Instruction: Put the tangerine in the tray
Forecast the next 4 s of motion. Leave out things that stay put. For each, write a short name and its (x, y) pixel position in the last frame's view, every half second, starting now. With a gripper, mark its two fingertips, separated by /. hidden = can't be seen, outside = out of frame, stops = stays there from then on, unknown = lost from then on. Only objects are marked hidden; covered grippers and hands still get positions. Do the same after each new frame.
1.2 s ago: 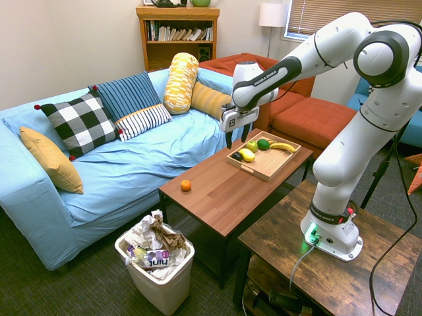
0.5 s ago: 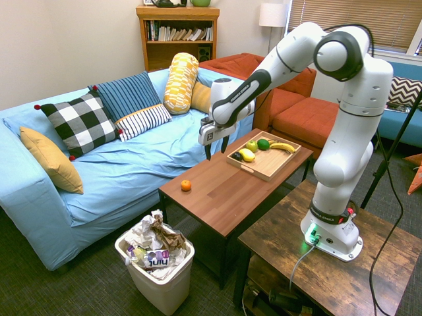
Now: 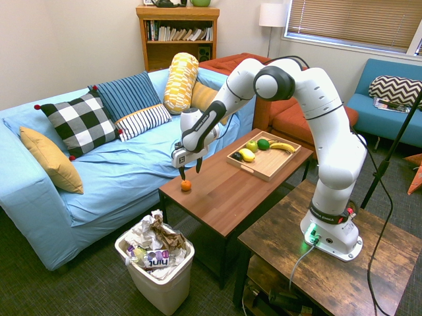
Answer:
orange tangerine: (186, 186) (186, 186) (190, 176) (195, 161) (201, 147) (225, 151) (250, 155) (269, 158) (270, 159)
robot gripper: (184, 180)/(198, 172) (181, 188)/(195, 181) (185, 180)/(197, 174) (191, 166)/(201, 160) (197, 151)/(205, 146) (221, 154)/(230, 151) (246, 158)/(254, 155) (265, 161)/(274, 159) (263, 161)/(276, 159)

